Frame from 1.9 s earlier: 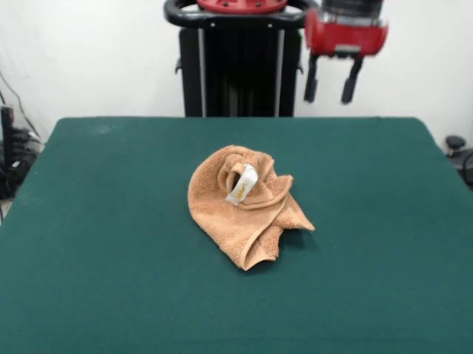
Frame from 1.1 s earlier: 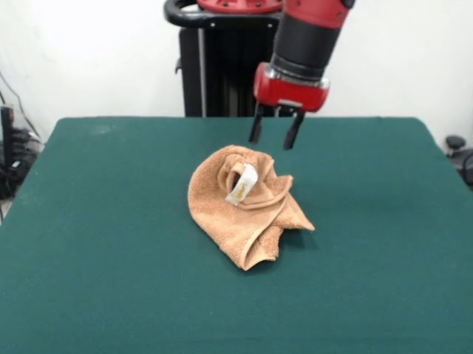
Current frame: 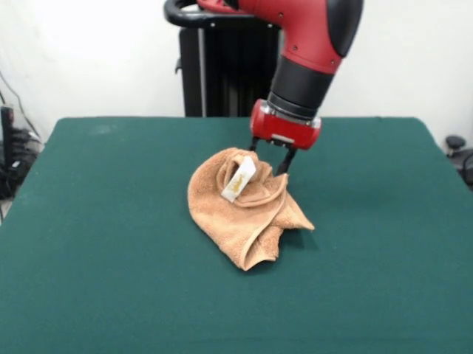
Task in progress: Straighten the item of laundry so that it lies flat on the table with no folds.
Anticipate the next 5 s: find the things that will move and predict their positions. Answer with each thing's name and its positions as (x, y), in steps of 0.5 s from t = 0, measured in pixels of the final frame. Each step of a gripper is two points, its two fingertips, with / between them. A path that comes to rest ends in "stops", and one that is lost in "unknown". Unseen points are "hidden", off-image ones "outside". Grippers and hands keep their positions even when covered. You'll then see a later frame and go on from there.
orange towel: (242, 205) (243, 205) (249, 201) (256, 191) (257, 191) (256, 192) (256, 192) (256, 192) (256, 193) stops
gripper: (274, 179)/(251, 172) (259, 173)/(258, 173) (263, 163)/(263, 163) (277, 125)/(277, 125) (307, 90)/(307, 90) (326, 62)/(326, 62) (293, 104)/(293, 104) (254, 141)/(254, 141) (244, 161)/(238, 159) (252, 183)/(227, 172) (259, 189)/(241, 182)

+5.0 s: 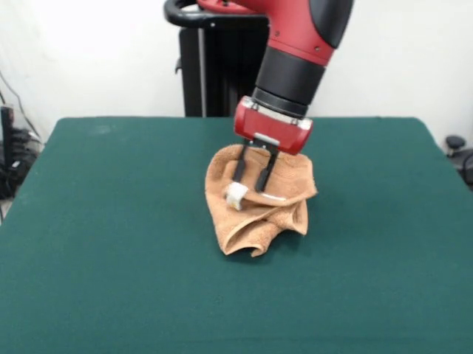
orange towel: (257, 196) (263, 196) (284, 179) (324, 155) (346, 132) (380, 98) (409, 73) (416, 92) (331, 148) (300, 164) (299, 169)
gripper: (260, 190)/(239, 181) (267, 185)/(267, 185) (305, 154)/(305, 154) (347, 87)/(347, 87) (352, 55)/(352, 55) (391, 7)/(391, 7) outside outside (335, 55)/(335, 55) (270, 76)/(270, 76) (273, 81)/(273, 81)

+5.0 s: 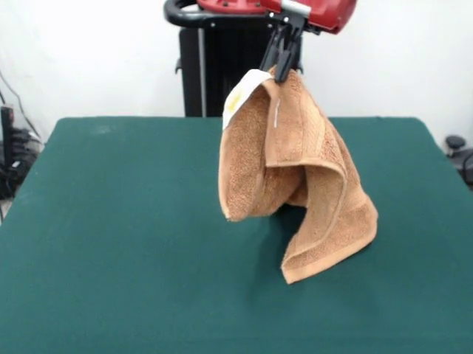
orange towel: (299, 169) (284, 160) (280, 139) (320, 101) (361, 93) (381, 92) (390, 91) (402, 81) (424, 48) (432, 39) (439, 39)
gripper: (272, 81)/(272, 81) (272, 70)/(272, 70) (258, 52)/(258, 52) (318, 15)/(318, 15) (365, 2)/(365, 2) (396, 2)/(396, 2) (404, 6)/(404, 6) (419, 4)/(419, 4) outside outside outside

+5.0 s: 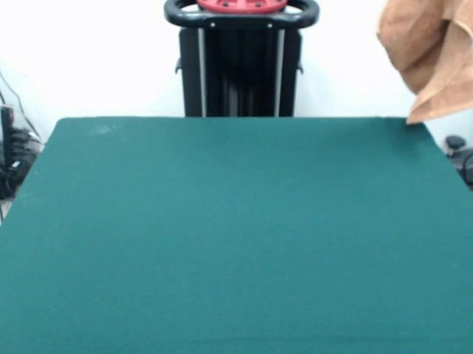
orange towel: (439, 39) (456, 52) (466, 74) (446, 96) (415, 110) (363, 119) (321, 137) (298, 145) (274, 152) (239, 162) (214, 174)
gripper: outside outside outside (449, 40)/(449, 40) (385, 62)/(385, 62) (320, 76)/(320, 76) (258, 113)/(258, 113) (225, 137)/(225, 137) (205, 134)/(205, 134) (169, 125)/(169, 125) (137, 138)/(137, 138)

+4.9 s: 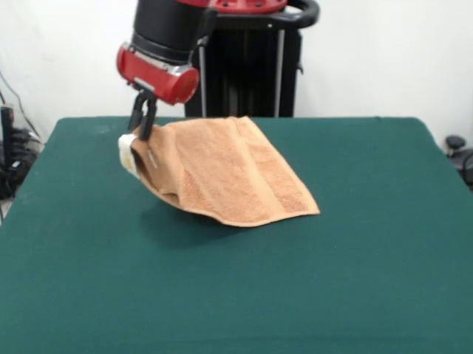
orange towel: (216, 172) (208, 181) (207, 184) (207, 184) (207, 184) (207, 184) (207, 184) (207, 184) (207, 184) (206, 187) (211, 183)
gripper: (139, 137)/(139, 137) (129, 154)/(124, 151) (151, 159)/(128, 147) (186, 149)/(162, 138) (250, 165)/(225, 156) (291, 176)/(266, 168) (289, 184)/(267, 173) (262, 181)/(244, 167) (253, 208)/(234, 194) (246, 230)/(227, 219) (266, 214)/(249, 200)

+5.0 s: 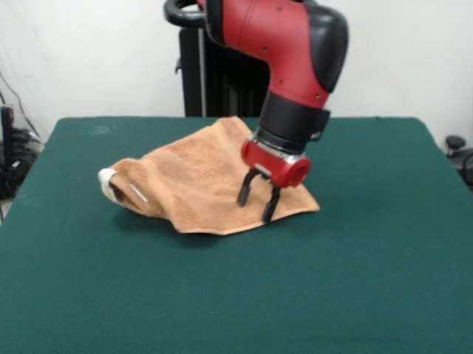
orange towel: (211, 183) (219, 173) stops
gripper: (259, 218)/(242, 205) (284, 192)/(269, 177) (285, 188)/(283, 187) (296, 187)/(296, 187) (300, 178)/(299, 177) (304, 184)/(287, 170) (300, 187)/(284, 173) (302, 189)/(297, 185) (299, 188)/(299, 188) (303, 192)/(291, 185) (305, 195)/(288, 183)

